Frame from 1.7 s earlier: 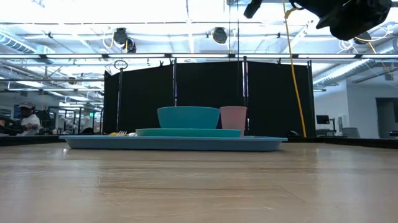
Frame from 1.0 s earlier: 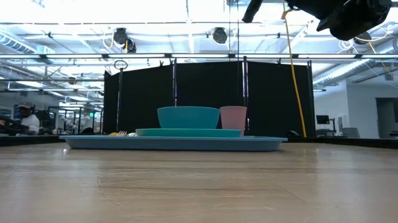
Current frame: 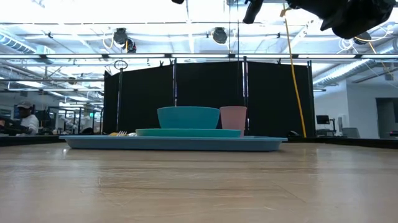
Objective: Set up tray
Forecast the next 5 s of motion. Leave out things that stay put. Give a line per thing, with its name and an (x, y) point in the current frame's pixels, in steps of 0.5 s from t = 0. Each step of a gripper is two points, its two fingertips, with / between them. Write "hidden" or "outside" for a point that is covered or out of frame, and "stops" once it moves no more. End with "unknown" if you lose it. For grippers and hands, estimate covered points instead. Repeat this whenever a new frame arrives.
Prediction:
knife with cream handle: hidden hidden (178, 12) (162, 34) (138, 57) (127, 77) (128, 85) (126, 93) (125, 98) (125, 101) (126, 107)
left gripper: outside outside (159, 13)/(156, 7) (145, 36)/(143, 29) (126, 60)/(124, 54) (118, 80)/(115, 74) (118, 86)/(116, 81) (116, 91)/(116, 86) (112, 95)/(115, 89) (109, 98)/(114, 92) (110, 104)/(115, 99)
right gripper: outside outside outside outside outside (212, 1)/(218, 0) (211, 2)/(216, 0) (210, 10)/(213, 2) (214, 29)/(214, 19) (224, 50)/(223, 44) (239, 64)/(241, 61)

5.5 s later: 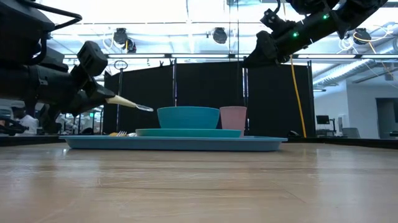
knife with cream handle: (127, 103) (129, 102) (129, 103) (127, 113) (125, 123) (126, 132) (129, 131) (128, 133) (126, 134) stops
left gripper: (111, 101)/(115, 95) (114, 100)/(118, 95) (116, 103)/(119, 98) (116, 111)/(119, 107) (116, 120)/(119, 115) (118, 131)/(122, 127) (117, 132)/(123, 128) (114, 134)/(120, 129) (111, 135)/(117, 131) (108, 138)/(113, 131) (108, 139)/(106, 130)

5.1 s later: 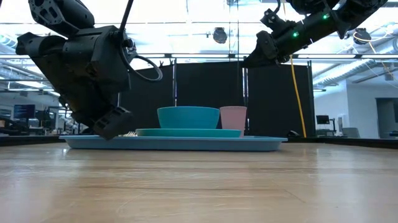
left gripper: (108, 139)/(104, 130) (106, 116)/(108, 109) (105, 93)/(112, 88) (99, 60)/(107, 53) (87, 17)/(90, 8) (75, 5)/(74, 0) (68, 11)/(68, 1) outside outside outside (86, 36)/(85, 15)
right gripper: (241, 66)/(243, 61) (241, 66)/(243, 61) (241, 66)/(243, 61) (241, 66)/(243, 61) (241, 66)/(243, 61) (241, 66)/(243, 61) (244, 60)/(246, 56) (259, 30)/(263, 28) (273, 0)/(279, 0) (295, 17)/(303, 13) (313, 39)/(322, 28)

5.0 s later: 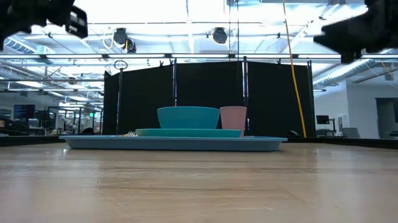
left gripper: (86, 36)/(85, 15) (81, 51)/(80, 28) (80, 61)/(81, 37) stops
right gripper: (313, 39)/(322, 28) (314, 47)/(323, 38) (314, 42)/(322, 32) stops

